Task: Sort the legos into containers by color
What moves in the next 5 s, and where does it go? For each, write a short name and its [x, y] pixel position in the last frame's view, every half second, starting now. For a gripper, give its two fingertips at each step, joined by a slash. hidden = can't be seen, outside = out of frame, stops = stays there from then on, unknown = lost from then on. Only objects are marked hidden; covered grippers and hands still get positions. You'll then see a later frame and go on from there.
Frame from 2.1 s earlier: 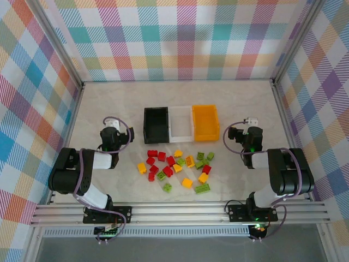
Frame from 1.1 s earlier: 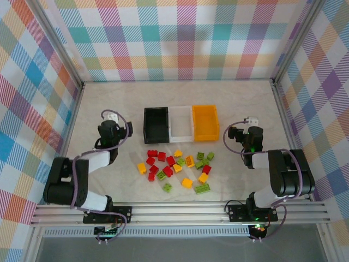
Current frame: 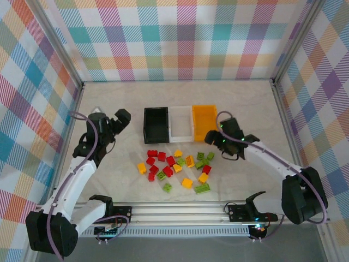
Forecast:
small green brick: [210, 156] [211, 156] [211, 157] hidden [201, 117] stops
yellow brick: [142, 168] [142, 168] [142, 168] [142, 168] [142, 168] [142, 168] hidden [139, 169] hidden hidden [156, 121]
robot's left gripper: [113, 126]/[126, 113] [120, 139]/[132, 127] [121, 141]/[134, 129] [123, 147]/[137, 135] [125, 154]/[139, 145] [135, 170]/[148, 166] [134, 171]/[145, 169] [136, 168]/[142, 166] [146, 133]/[152, 131] [152, 120]/[158, 118] [150, 117]/[163, 113]
robot's right gripper: [210, 138]/[224, 146] [208, 152]/[216, 158] [211, 152]/[214, 154] [202, 119]/[206, 120] [198, 113]/[210, 116] [201, 122]/[214, 125] [201, 121]/[214, 124] [203, 123]/[215, 127] [207, 126]/[220, 130] [210, 131]/[223, 135] [203, 151]/[215, 155]

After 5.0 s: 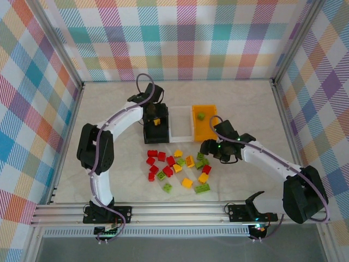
red brick: [207, 170] [207, 170] [207, 171] hidden [175, 122] [178, 118] stops
small green brick: [200, 156] [200, 156] [200, 156] [200, 154] [200, 154] [200, 154] hidden [200, 154] hidden hidden [202, 124]
robot's left gripper: [150, 117]/[163, 113] [143, 128]/[161, 122] [133, 140]/[152, 134] [127, 148]/[146, 142] [123, 152]/[142, 146] [122, 153]/[141, 147] [122, 155]/[141, 149] [122, 156]/[141, 150] [121, 156]/[140, 150] [122, 154]/[141, 148] [138, 161]/[153, 159]
robot's right gripper: [203, 151]/[215, 155] [200, 167]/[211, 170] [205, 167]/[211, 169] [188, 130]/[194, 130] [174, 119]/[185, 120] [196, 152]/[209, 153] [196, 158]/[209, 159] [195, 152]/[205, 152] [198, 147]/[204, 147] [204, 118]/[210, 119] [200, 115]/[212, 117]

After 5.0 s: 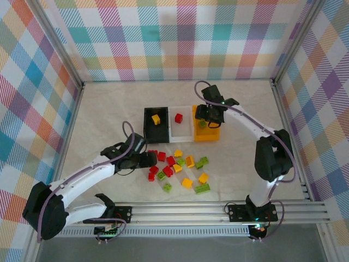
red brick: [152, 177] hidden hidden hidden [181, 127] [180, 126] [180, 126] [180, 126] [180, 126] hidden [175, 125]
red brick: [162, 157] [162, 157] [162, 157] [162, 157] [162, 157] [162, 157] [162, 157] hidden hidden hidden [183, 131]
robot's left gripper: [138, 161]/[153, 160] [144, 176]/[154, 176] [146, 174]/[151, 174] [170, 128]/[174, 127] [174, 118]/[185, 118] [153, 138]/[169, 138] [156, 152]/[168, 154] [158, 154]/[166, 156] [161, 146]/[166, 147] [178, 117]/[186, 118] [173, 109]/[191, 109]
robot's right gripper: [200, 115]/[212, 117] [204, 120]/[216, 123] [204, 119]/[217, 122] [208, 131]/[221, 134] [210, 135]/[223, 138] [210, 134]/[223, 138] [211, 135]/[223, 139] [211, 134]/[224, 138] [212, 135]/[225, 139] [212, 137]/[225, 141] [202, 157]/[215, 158]

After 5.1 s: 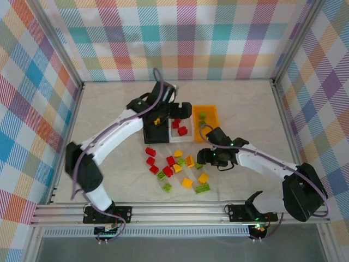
long green brick: [202, 189] [202, 189] [202, 189] [202, 189] hidden [204, 124] [205, 126] stops
robot's left gripper: [170, 110]/[189, 110] [148, 140]/[168, 140] [144, 141]/[164, 140] [142, 141]/[163, 141] [141, 142]/[161, 142] [140, 144]/[160, 144] [150, 152]/[169, 154] [186, 168]/[199, 175] [187, 177]/[193, 182] [183, 165]/[188, 167] [156, 127]/[161, 127]
robot's right gripper: [200, 160]/[213, 161] [197, 186]/[217, 183] [194, 192]/[212, 187] [195, 190]/[207, 186] [198, 181]/[210, 178] [200, 126]/[211, 127] [196, 116]/[213, 120] [205, 129]/[222, 133] [207, 126]/[225, 131] [208, 126]/[225, 131] [208, 132]/[226, 137]

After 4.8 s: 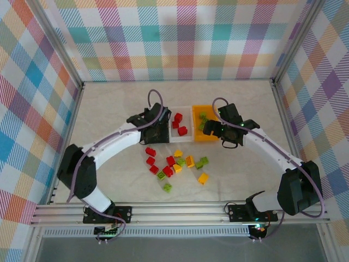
yellow brick: [203, 178] [203, 178] [203, 178] [203, 178] [203, 179] hidden hidden [161, 130] [159, 132] stops
robot's left gripper: [158, 130]/[164, 130] [153, 121]/[164, 121] [148, 114]/[167, 111] [135, 142]/[154, 137] [133, 144]/[152, 139] [131, 146]/[150, 141] [125, 153]/[145, 148] [132, 160]/[149, 156] [144, 162]/[158, 160] [144, 161]/[157, 160] [145, 160]/[151, 159]
robot's right gripper: [208, 129]/[226, 135] [208, 138]/[225, 143] [197, 158]/[214, 159] [194, 180]/[208, 177] [197, 181]/[207, 179] [192, 173]/[201, 170] [158, 131]/[167, 130] [147, 118]/[163, 117] [159, 120]/[175, 119] [165, 127]/[181, 125] [169, 125]/[185, 124]

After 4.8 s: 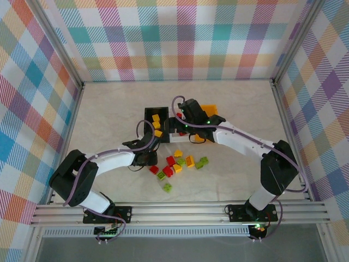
small green brick: [204, 160] [204, 160] [204, 160] [204, 160] hidden hidden hidden [205, 124] stops
robot's left gripper: [145, 160]/[153, 159] [148, 148]/[154, 147] [177, 117]/[182, 117] [178, 110]/[194, 109] [157, 130]/[176, 128] [141, 144]/[161, 142] [138, 150]/[158, 148] [135, 154]/[155, 151] [134, 155]/[154, 153] stops
robot's right gripper: [168, 125]/[185, 124] [179, 128]/[196, 128] [197, 144]/[214, 145] [196, 153]/[213, 154] [198, 158]/[212, 159] [204, 162]/[212, 164] [206, 133]/[213, 135] [199, 116]/[214, 119] [200, 152]/[216, 154] [197, 166]/[208, 167] [199, 153]/[205, 153]

